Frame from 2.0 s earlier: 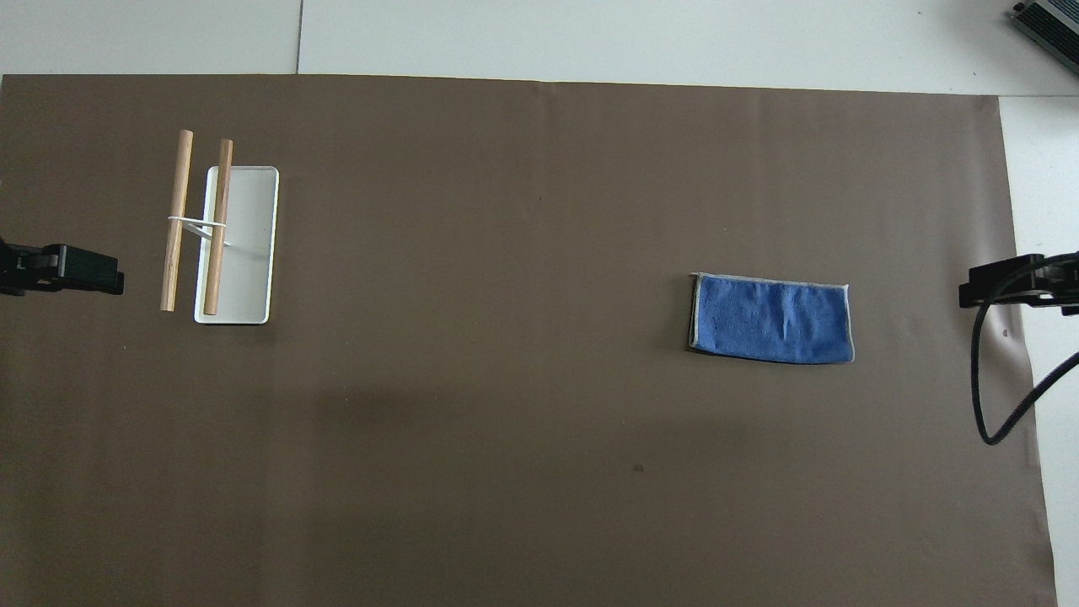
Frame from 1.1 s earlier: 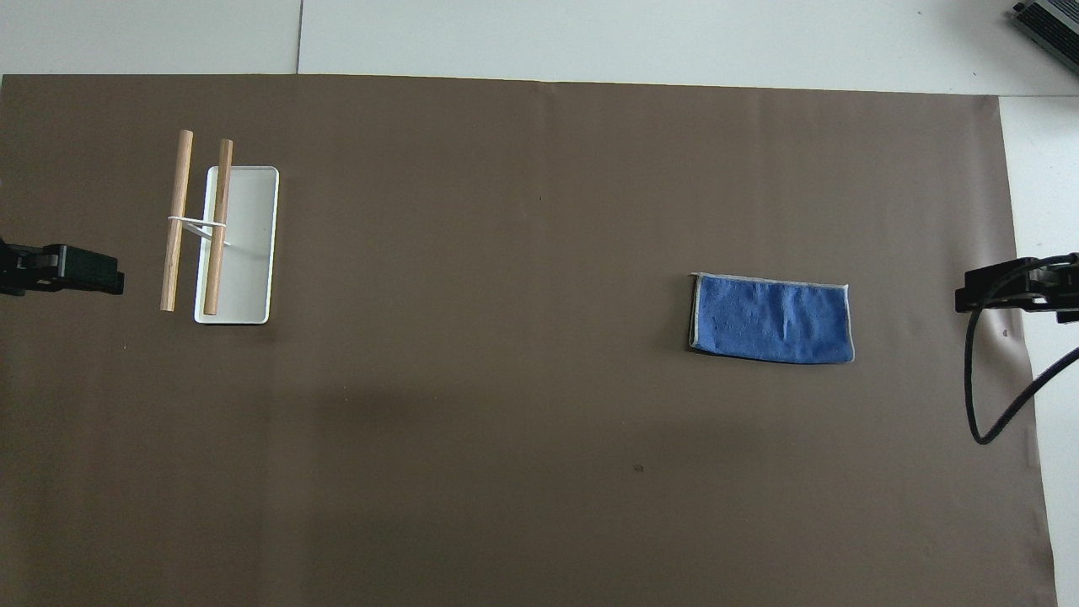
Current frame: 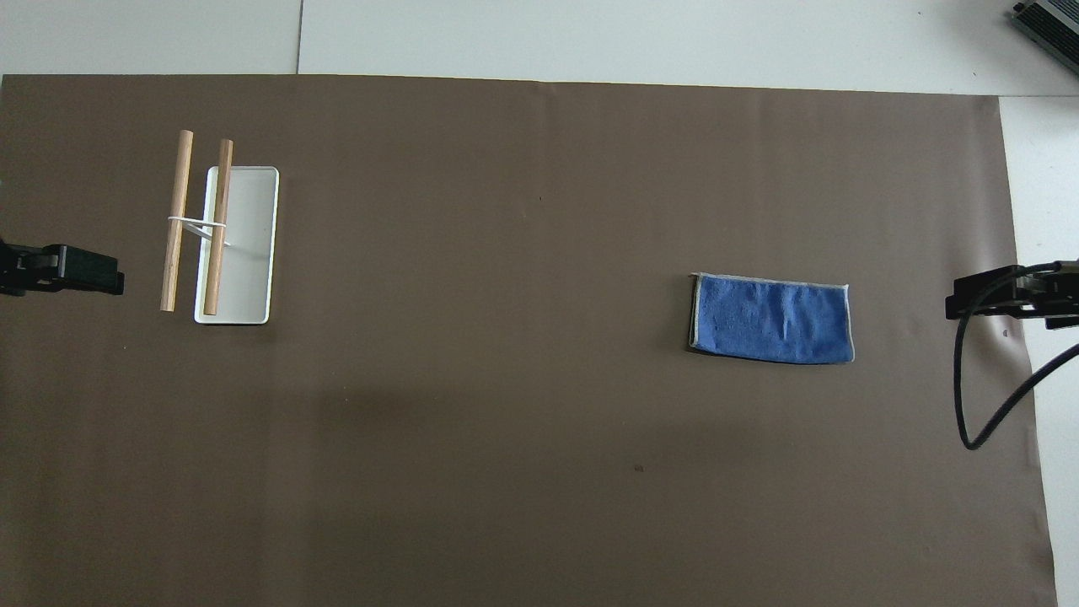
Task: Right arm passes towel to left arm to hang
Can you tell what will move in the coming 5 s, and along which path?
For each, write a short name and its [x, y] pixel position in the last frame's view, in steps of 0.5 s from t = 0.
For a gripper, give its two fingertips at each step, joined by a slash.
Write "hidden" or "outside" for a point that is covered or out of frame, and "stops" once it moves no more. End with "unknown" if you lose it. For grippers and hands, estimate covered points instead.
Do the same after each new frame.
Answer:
blue towel: [772, 319] [772, 319] [772, 319] [772, 319] [772, 319] [772, 319] [771, 319] [765, 318] [744, 307] [686, 270] [608, 251]
robot's right gripper: [1047, 318]/[954, 309] [1027, 292]/[937, 283] [895, 259]/[824, 256] [836, 305]/[776, 303] [817, 313]/[758, 314] [813, 318]/[756, 322] [807, 322]/[752, 327] [786, 321]/[763, 323] [760, 309]/[758, 309] [708, 272]/[705, 272] [629, 254]/[627, 254]

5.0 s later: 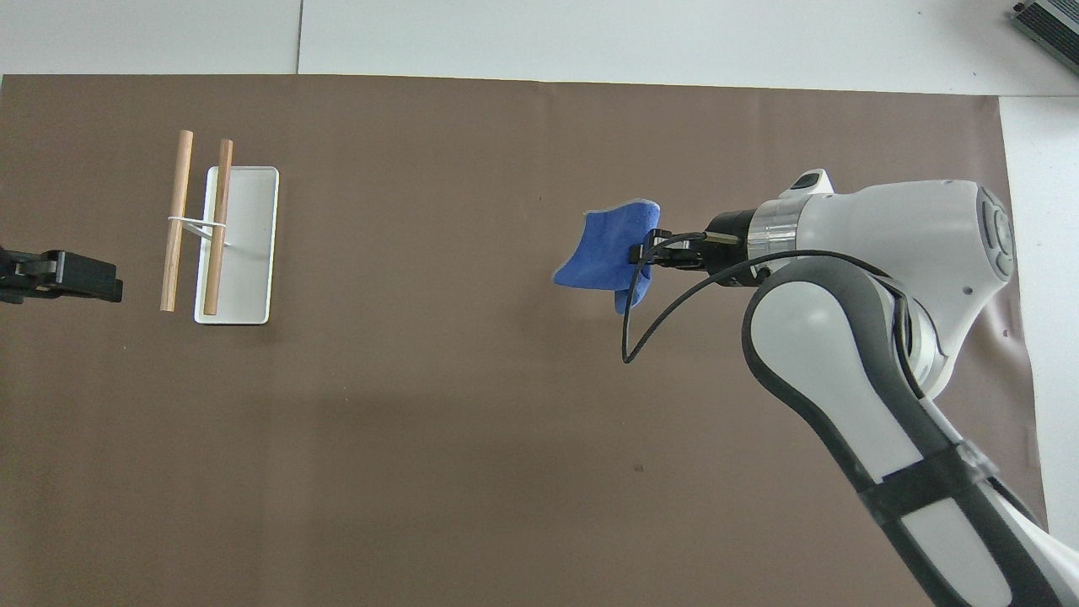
blue towel: [614, 251] [536, 249] [483, 249] [436, 264] [412, 275] [410, 280] [410, 280] [425, 285] [435, 286] [404, 316] [370, 307]
robot's left gripper: [111, 289]/[17, 291] [80, 303]/outside [161, 302]/[81, 309] [254, 291]/[189, 326] [316, 282]/[274, 344] [361, 266]/[348, 347] [388, 275]/[385, 346] [392, 309]/[392, 311] [392, 309]/[392, 311] [390, 307]/[390, 309] [351, 303]/[350, 305]
robot's right gripper: [635, 256]/[633, 255] [556, 252]/[554, 251] [507, 248]/[505, 246] [458, 267]/[457, 266] [431, 268]/[430, 267] [428, 277]/[426, 276] [428, 278]/[427, 276] [430, 279]/[429, 278] [445, 270]/[440, 265] [543, 258]/[498, 251] [674, 214]/[619, 220]

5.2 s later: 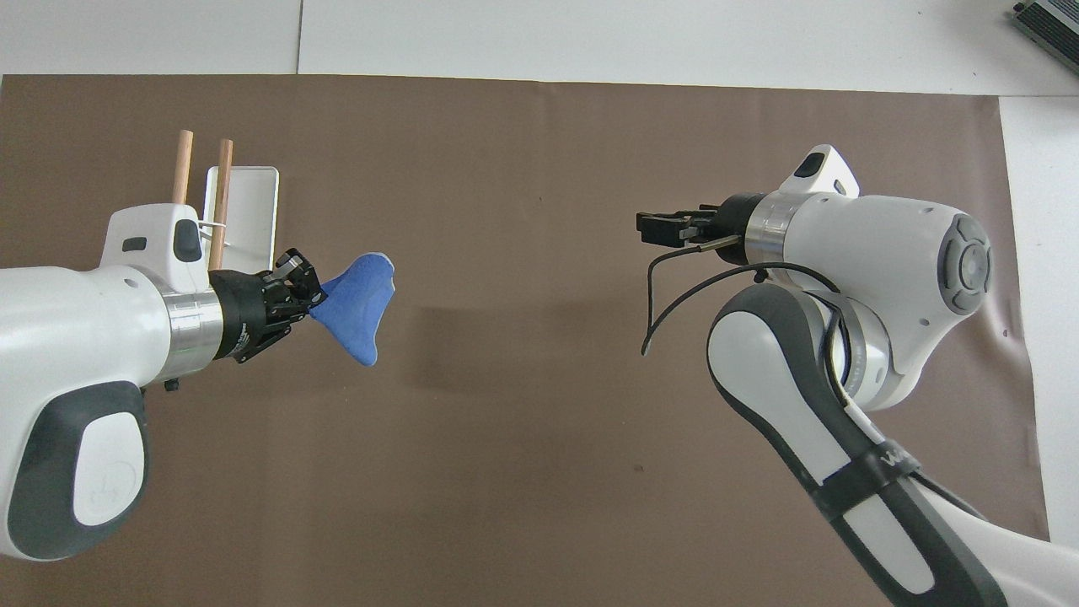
blue towel: [357, 303] [283, 301] [231, 250] [208, 224] [198, 219] [191, 219] [182, 224] [185, 227] [209, 229] stops
robot's left gripper: [323, 297]/[322, 298] [242, 264]/[241, 265] [182, 208]/[181, 209] [134, 177]/[134, 179] [114, 167]/[114, 168] [102, 185]/[103, 186] [82, 207]/[83, 208] [84, 211]/[84, 216] [65, 180]/[73, 243] [51, 164]/[39, 236] [147, 202]/[107, 268]
robot's right gripper: [698, 212]/[640, 220] [769, 220]/[702, 225] [880, 241]/[803, 237] [1038, 260]/[949, 245] [1077, 284]/[983, 267] outside/[989, 282] outside/[986, 287] [1075, 305]/[979, 291] [1071, 305]/[976, 291] stops

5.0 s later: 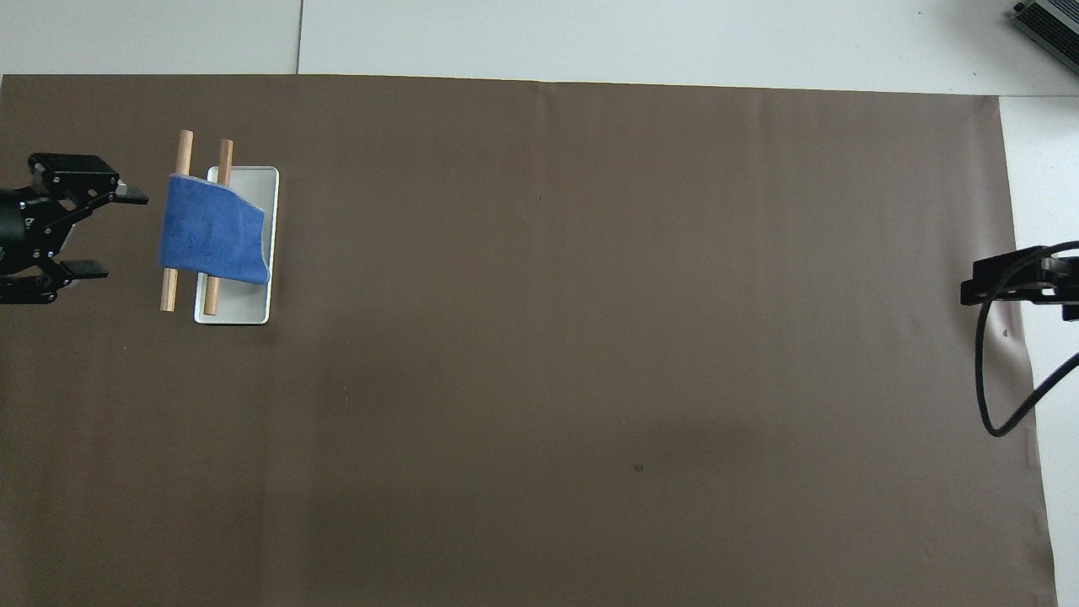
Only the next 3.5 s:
robot's left gripper: [138, 197]/[100, 265] [205, 252]/[133, 292] [194, 279]/[102, 298] [188, 269]/[93, 280] [188, 273]/[93, 283] [186, 275]/[91, 281] [177, 277]/[82, 271] [171, 277]/[75, 270]

